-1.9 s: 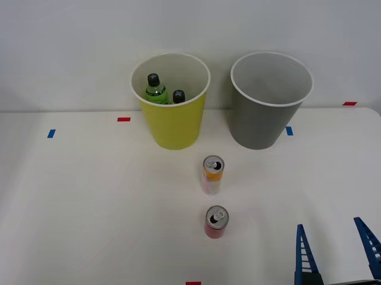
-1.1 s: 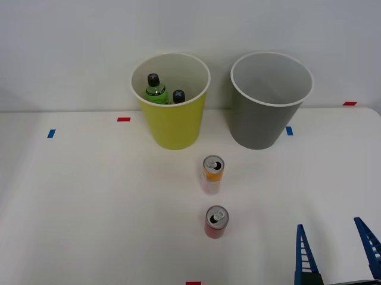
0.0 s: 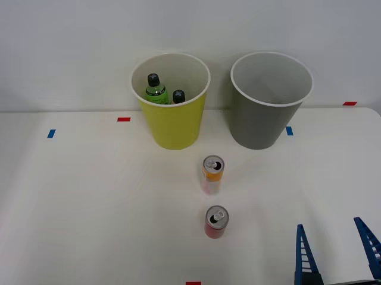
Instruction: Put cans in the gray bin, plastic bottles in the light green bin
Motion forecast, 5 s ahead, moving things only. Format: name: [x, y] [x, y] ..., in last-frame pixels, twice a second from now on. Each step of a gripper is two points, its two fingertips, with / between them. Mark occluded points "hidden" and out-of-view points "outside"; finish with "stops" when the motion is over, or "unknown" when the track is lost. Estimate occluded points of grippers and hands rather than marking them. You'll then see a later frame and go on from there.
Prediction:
robot's right gripper: [303, 229]/[355, 223] [297, 242]/[346, 233] [283, 257]/[326, 235] [260, 262]/[301, 239] [239, 267]/[276, 241] [216, 250]/[252, 224] [200, 233]/[234, 209] [194, 228]/[227, 203] [193, 222]/[226, 200] [192, 222]/[225, 199] [205, 214]/[214, 208]

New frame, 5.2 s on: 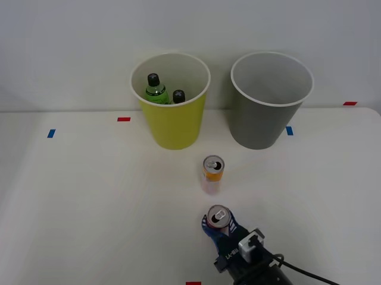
red soda can: [218, 221] [239, 223] [259, 183] [275, 136] [276, 71] [269, 50] [268, 43] [273, 44] [275, 52] [260, 94] hidden
robot's right gripper: [210, 213]/[211, 212] [232, 213]/[233, 212] [264, 184]/[265, 183] [268, 112]/[269, 111] [271, 58]/[272, 58] [266, 39]/[267, 39] [265, 34]/[267, 34] [270, 34]/[271, 34] [274, 36]/[275, 36] [258, 37]/[289, 37] [255, 35]/[294, 35]

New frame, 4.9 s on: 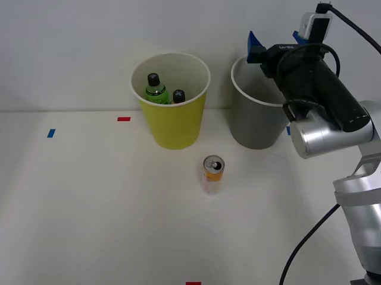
robot's right gripper: [254, 35]/[294, 35] [259, 36]/[300, 35] [269, 59]/[311, 56] [289, 91]/[334, 88] [297, 130]/[341, 130] [299, 159]/[344, 161] [305, 172]/[352, 179] [307, 180]/[351, 189] [297, 194]/[342, 199] [304, 206]/[348, 213] [313, 223]/[360, 232]

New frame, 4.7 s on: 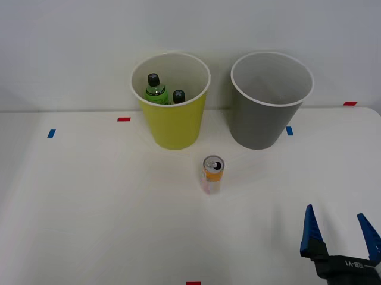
robot's right gripper: [313, 210]/[359, 219] [314, 227]/[359, 238] [321, 245]/[363, 252] [322, 252]/[363, 251] [309, 246]/[353, 250] [323, 253]/[367, 263] [323, 253]/[362, 261] [305, 257]/[352, 252] [299, 265]/[346, 254] [297, 273]/[346, 259] [297, 274]/[349, 259]

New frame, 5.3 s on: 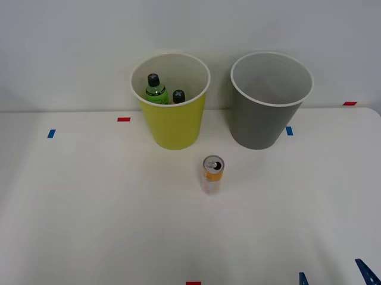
robot's right gripper: [305, 278]/[356, 265] [307, 283]/[354, 268] outside/[353, 269] [306, 284]/[353, 268] [309, 279]/[359, 267] [310, 272]/[365, 268] [312, 268]/[368, 270] [314, 268]/[372, 273] [314, 277]/[368, 276] outside/[365, 283] outside/[364, 283]

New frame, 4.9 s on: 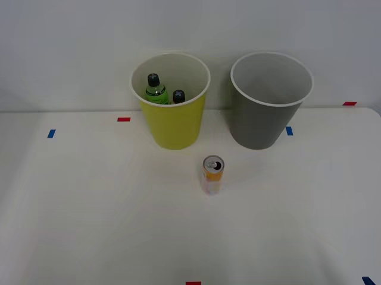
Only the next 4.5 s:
robot's right gripper: outside/[364, 283] outside/[358, 279] stops

